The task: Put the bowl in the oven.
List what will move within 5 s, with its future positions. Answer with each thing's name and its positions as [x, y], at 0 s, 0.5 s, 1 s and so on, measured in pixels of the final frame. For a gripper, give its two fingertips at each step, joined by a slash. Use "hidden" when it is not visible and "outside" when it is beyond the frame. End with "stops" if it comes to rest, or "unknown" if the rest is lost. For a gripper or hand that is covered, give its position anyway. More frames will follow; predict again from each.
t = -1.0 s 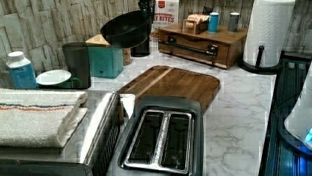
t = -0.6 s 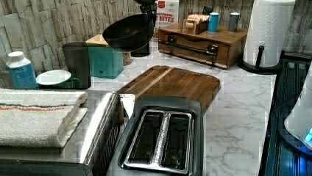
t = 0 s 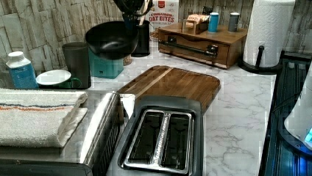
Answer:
black bowl: [112, 40] [113, 68] [101, 77] [90, 81] [79, 86] [69, 91] [68, 99] hidden hidden hidden hidden
black robot gripper: [129, 31]/[131, 29] [122, 57]/[125, 55] [111, 66]/[114, 64] [100, 70]/[102, 68] [88, 75]/[90, 73] [76, 81]/[78, 79] [72, 89]/[74, 87] [64, 111]/[69, 109] [51, 110]/[71, 110] [38, 93]/[63, 95] [39, 82]/[65, 84]

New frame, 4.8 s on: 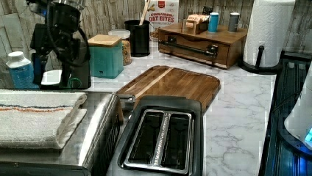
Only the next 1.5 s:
black robot gripper: [37, 85]/[63, 88] [43, 77]/[68, 78] [45, 76]/[70, 77] [47, 76]/[71, 77]

